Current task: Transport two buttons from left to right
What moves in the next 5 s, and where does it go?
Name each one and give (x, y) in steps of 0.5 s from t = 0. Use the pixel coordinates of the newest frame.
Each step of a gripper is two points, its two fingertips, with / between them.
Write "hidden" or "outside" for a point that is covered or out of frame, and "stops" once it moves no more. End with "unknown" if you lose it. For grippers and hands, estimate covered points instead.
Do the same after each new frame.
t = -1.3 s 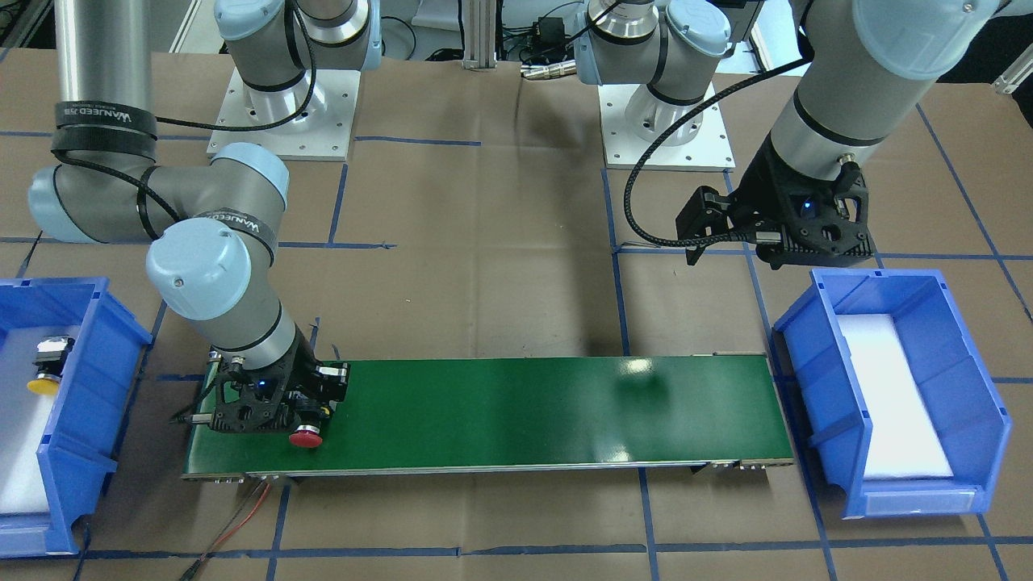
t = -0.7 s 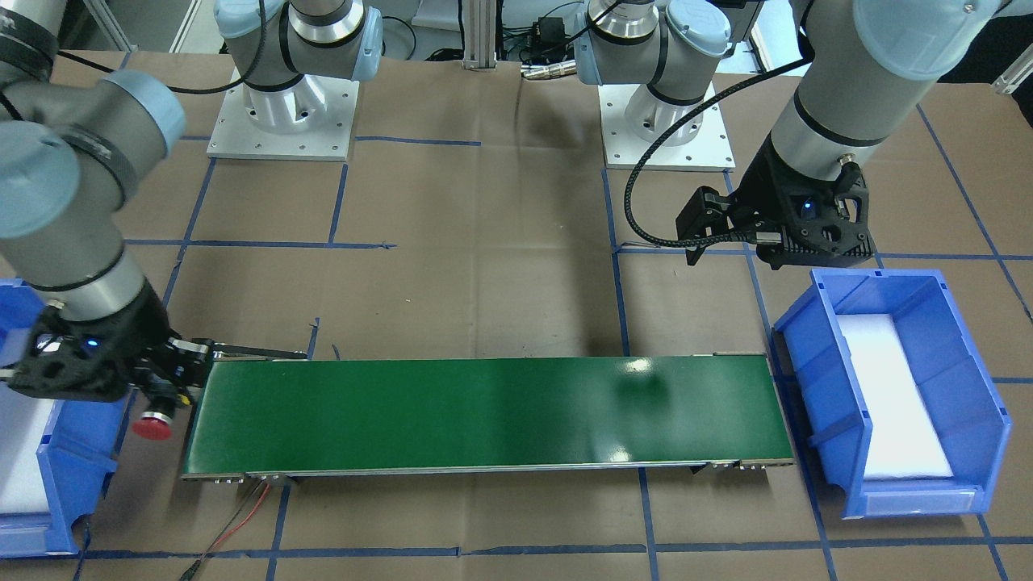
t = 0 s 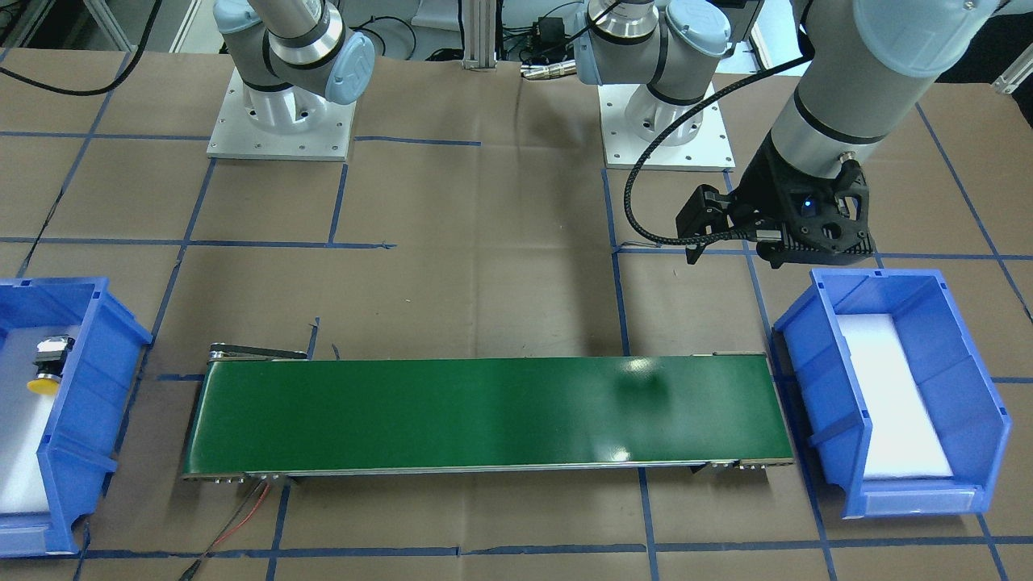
robot's right gripper: outside (4, 434)/outside (35, 437)/(4, 440) (52, 441)/(5, 446) (37, 431)/outside (24, 353)/outside (116, 284)/(32, 287) (211, 239)/(123, 237) (270, 183)/(185, 181) (273, 168)/(189, 164) (275, 174)/(190, 170)

